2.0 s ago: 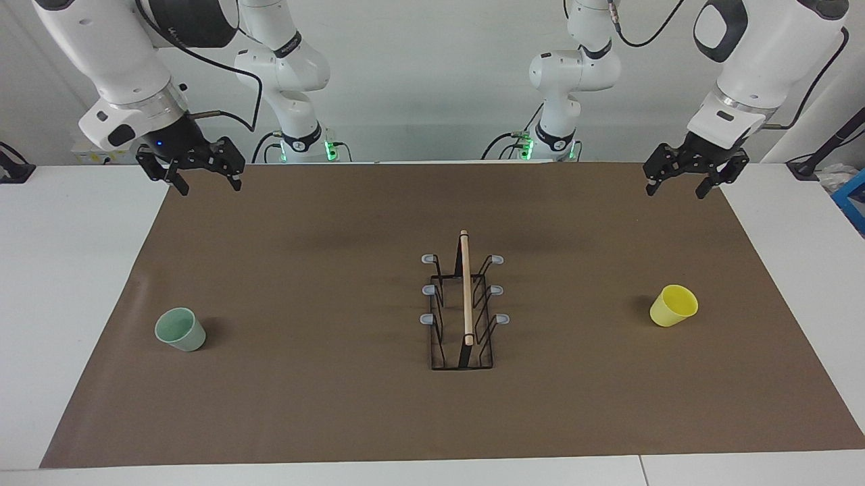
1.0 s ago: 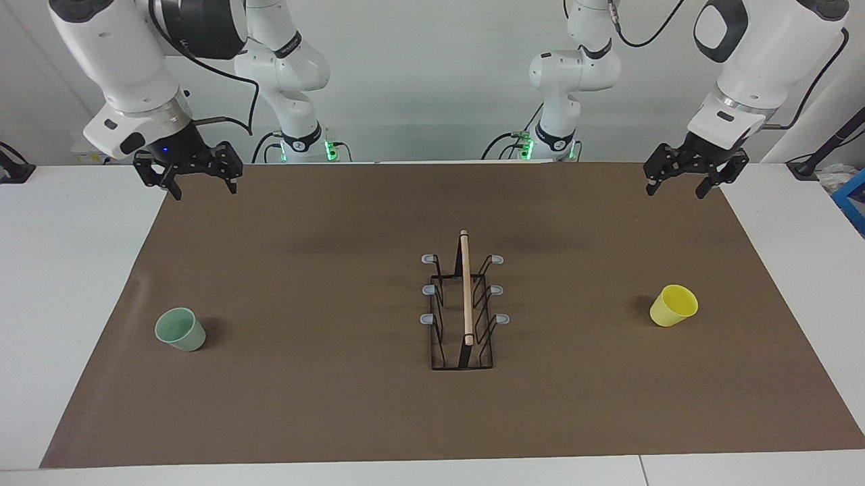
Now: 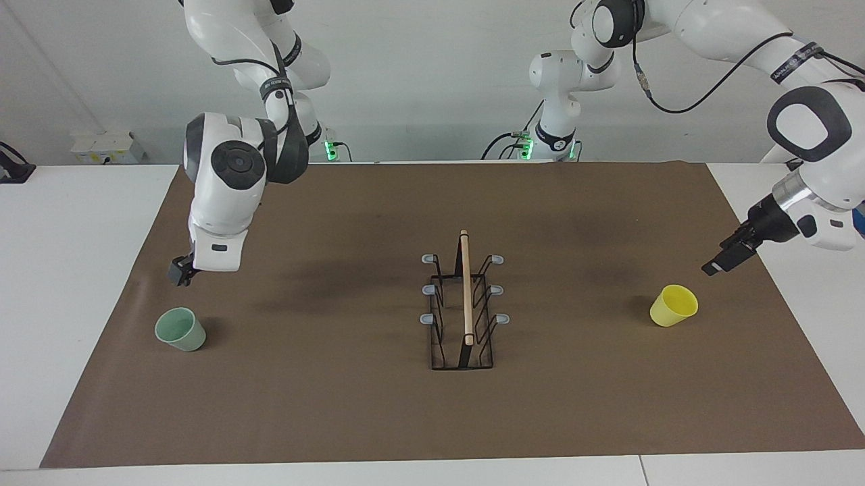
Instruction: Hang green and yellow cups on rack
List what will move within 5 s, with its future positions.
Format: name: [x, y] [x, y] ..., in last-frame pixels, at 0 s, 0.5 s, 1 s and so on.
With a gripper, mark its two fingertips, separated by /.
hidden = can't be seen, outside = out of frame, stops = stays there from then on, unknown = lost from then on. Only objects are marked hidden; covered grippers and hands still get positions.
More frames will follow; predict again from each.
yellow cup: [673, 305] [673, 305] [673, 305] [673, 305] [673, 305] [673, 305] [672, 307] [664, 314] [673, 317] [679, 308] [659, 289]
robot's left gripper: [709, 270]/[726, 248] [732, 327]/[724, 293] [748, 340]/[726, 306] [719, 331]/[696, 298] [695, 321]/[668, 291] [683, 325]/[655, 296] [680, 331]/[651, 302] [662, 341]/[643, 322] [687, 343]/[667, 323] [705, 344]/[688, 324] [671, 321]/[667, 303]
robot's right gripper: [184, 281]/[221, 255] [173, 296]/[200, 267] [169, 299]/[186, 267] [200, 326]/[200, 291] [206, 338]/[202, 306] [199, 338]/[194, 308] [196, 338]/[187, 312] [194, 343]/[178, 319] [186, 345]/[168, 322] [180, 345]/[167, 329] [187, 337]/[181, 321]

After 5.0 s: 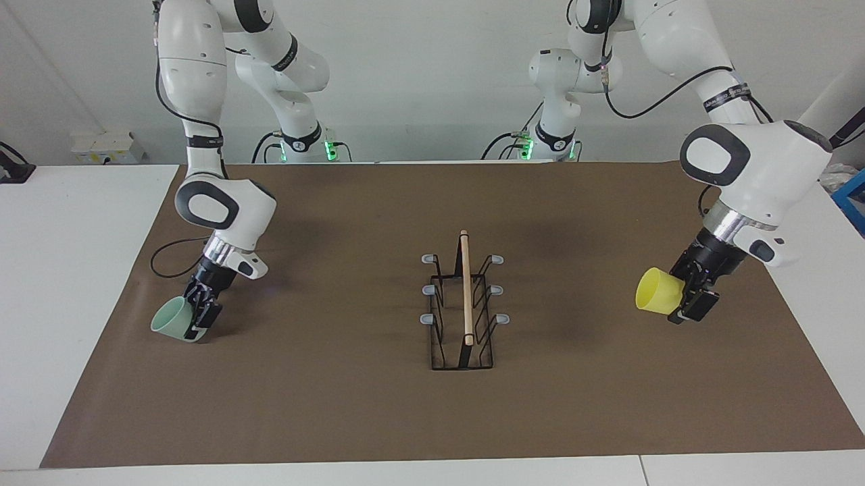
green cup: [176, 319] [176, 310] [155, 314] [145, 307] [179, 293] [206, 263] [226, 238] [298, 224] [383, 217] [421, 222] [431, 242]
yellow cup: [662, 292] [630, 267] [557, 249] [530, 255] [514, 266] [501, 264] [491, 267] stops
robot's left gripper: [674, 323]/[669, 305] [620, 287]/[629, 274] [555, 275]/[573, 268] [513, 276]/[537, 275] [503, 284]/[526, 286] [487, 279]/[511, 280] [489, 271]/[526, 268] [526, 257]/[568, 254] [588, 238]/[632, 240] [630, 215]/[677, 219] [645, 202]/[693, 206]
robot's right gripper: [188, 338]/[181, 323] [187, 327]/[183, 313] [168, 333]/[162, 318] [151, 328]/[153, 304] [176, 311]/[191, 287] [203, 286]/[223, 261] [240, 250]/[256, 221] [304, 241]/[321, 211] [381, 235]/[397, 204] [426, 242]/[442, 215] [432, 262]/[446, 236]

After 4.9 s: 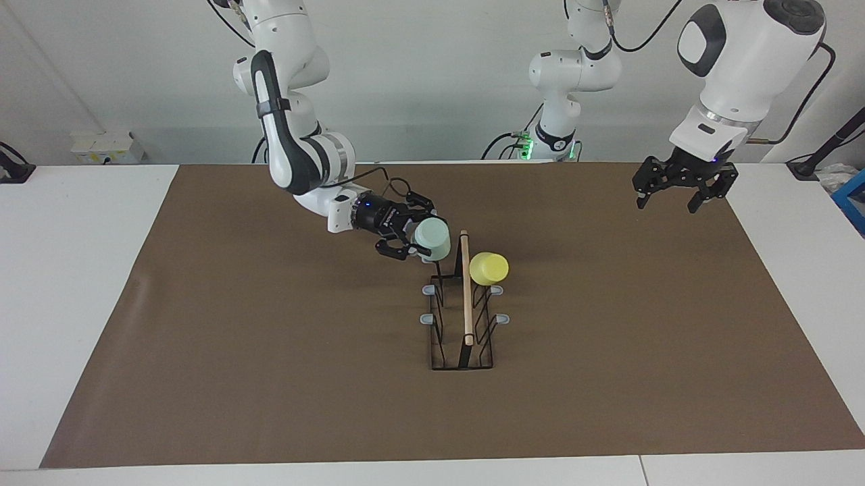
green cup: [431, 239] [432, 254] [435, 256] [433, 260] stops
robot's right gripper: [432, 256]/[446, 230] [432, 267]/[447, 243] [435, 269]/[450, 244] [426, 276]/[446, 243] [412, 286]/[433, 256] [367, 296]/[383, 267] [295, 307]/[309, 278] [238, 301]/[251, 269] [204, 286]/[223, 251] [214, 255]/[245, 224] [225, 220]/[267, 201]

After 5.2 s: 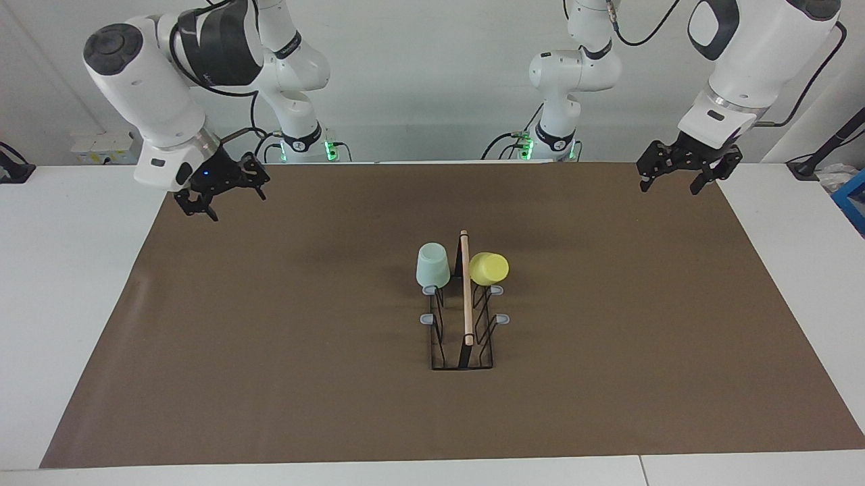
robot's right gripper: [205, 214]/[251, 196] [191, 222]/[239, 205] [195, 218]/[244, 206] [197, 218]/[246, 206] [189, 218]/[239, 206] [189, 218]/[239, 206] [189, 217]/[239, 206] [179, 218]/[230, 208] [175, 213]/[225, 204] [187, 207]/[236, 197] [200, 208]/[248, 196]

